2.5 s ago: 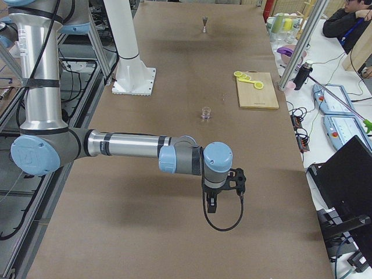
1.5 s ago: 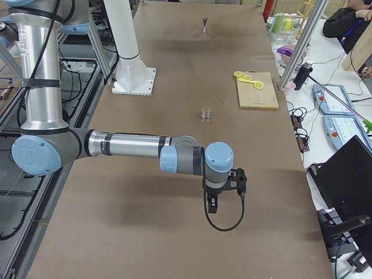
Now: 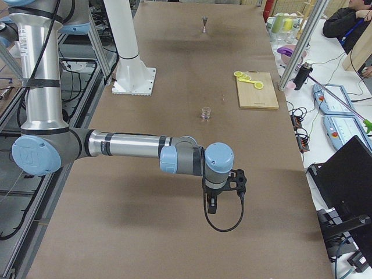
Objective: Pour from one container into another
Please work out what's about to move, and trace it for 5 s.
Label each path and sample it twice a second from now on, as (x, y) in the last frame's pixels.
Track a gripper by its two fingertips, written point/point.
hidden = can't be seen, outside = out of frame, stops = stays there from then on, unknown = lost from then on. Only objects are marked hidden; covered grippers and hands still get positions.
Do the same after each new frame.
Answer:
robot's right gripper: (211, 186)/(211, 208) (210, 187)/(211, 209) (210, 187)/(211, 209) (210, 187)/(211, 209) (211, 188)/(211, 210) (212, 187)/(212, 209) (213, 187)/(213, 209) (219, 183)/(220, 204) (232, 164)/(237, 184) (236, 151)/(246, 168) (234, 144)/(246, 158)

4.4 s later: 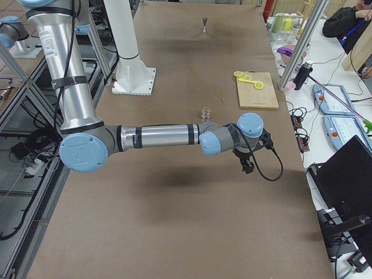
robot's left gripper: outside outside outside outside outside outside/(198, 0) outside/(198, 0) outside outside outside outside
robot's right gripper: (236, 152)/(245, 170) (234, 146)/(246, 160) (230, 138)/(244, 149) (222, 132)/(237, 141) (218, 127)/(234, 133) (214, 121)/(230, 125) (209, 118)/(225, 120) (205, 116)/(220, 118) (204, 115)/(218, 116) (202, 115)/(216, 116) (200, 114)/(214, 115)

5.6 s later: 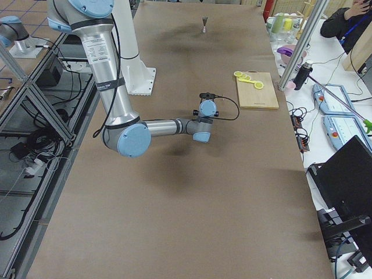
robot's left gripper: outside/(203, 4) (201, 5)/(196, 9) (199, 9)/(195, 13) (198, 12)/(195, 17) (195, 16)/(192, 20) (194, 20)/(192, 23) (194, 22)/(193, 25) (195, 22)/(194, 27) (196, 22)/(196, 27) (197, 23)/(198, 28) (200, 25)/(201, 30)
robot's right gripper: (199, 114)/(212, 115) (202, 115)/(210, 115) (205, 115)/(212, 116) (212, 115)/(220, 116) (219, 117)/(227, 117) (221, 115)/(229, 115) (220, 106)/(229, 106) (218, 100)/(227, 101) stops

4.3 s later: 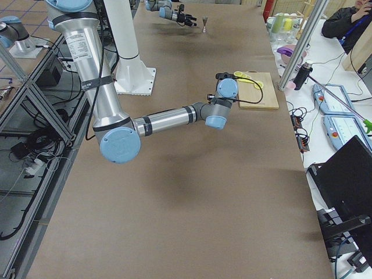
steel double jigger: (205, 24) (205, 24) (205, 24) (205, 24) (205, 24) (205, 26) (207, 30) (209, 35) (213, 40) (220, 46) (226, 53)
robot's left gripper: (197, 22)/(197, 27) (199, 24)/(199, 29) (202, 26)/(204, 31) (205, 26)/(207, 31) (207, 27)/(208, 29) (208, 27)/(208, 29) (210, 30)/(210, 31) (213, 38)/(213, 39) (218, 43)/(217, 45) (233, 52)/(232, 54) (238, 58)/(237, 60)
robot's right gripper: (216, 101)/(225, 101) (216, 100)/(225, 101) (217, 102)/(225, 103) (217, 102)/(226, 103) (217, 102)/(226, 103) (217, 102)/(225, 103) (217, 101)/(226, 102) (217, 99)/(225, 100) (216, 94)/(224, 95) (215, 88)/(224, 90) (216, 83)/(224, 84)

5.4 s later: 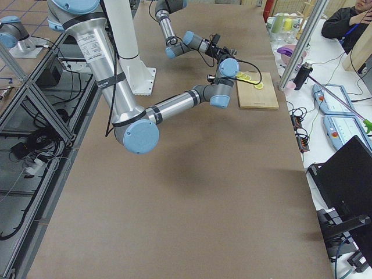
robot's right gripper: (214, 82)/(222, 84) (219, 77)/(227, 79) (227, 72)/(235, 73) (231, 66)/(239, 66) (232, 63)/(240, 63) (232, 61)/(240, 60) (231, 58)/(239, 58) (230, 57)/(238, 58) (227, 58)/(234, 59) stops

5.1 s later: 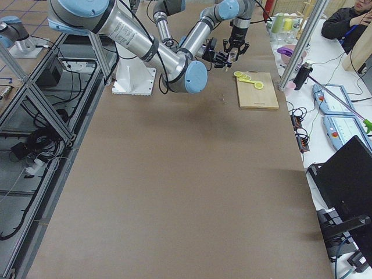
small clear glass cup: (233, 55) (233, 55) (232, 54) (232, 54) (231, 54) (232, 53) (232, 52) (232, 52) (234, 53) (239, 61) (244, 69)
robot's left gripper: (232, 65)/(231, 67) (232, 65)/(231, 68) (232, 65)/(231, 68) (232, 65)/(232, 68) (232, 65)/(232, 68) (232, 65)/(232, 68) (231, 65)/(231, 67) (231, 65)/(231, 67) (231, 66)/(231, 68) (233, 64)/(232, 66) (243, 49)/(243, 52)
robot's right gripper: (228, 59)/(235, 60) (228, 59)/(236, 60) (226, 59)/(233, 60) (226, 59)/(234, 60) (227, 59)/(234, 60) (227, 57)/(235, 58) (227, 56)/(235, 57) (227, 56)/(235, 57) (229, 55)/(236, 56) (235, 57)/(243, 57) (240, 66)/(248, 66)

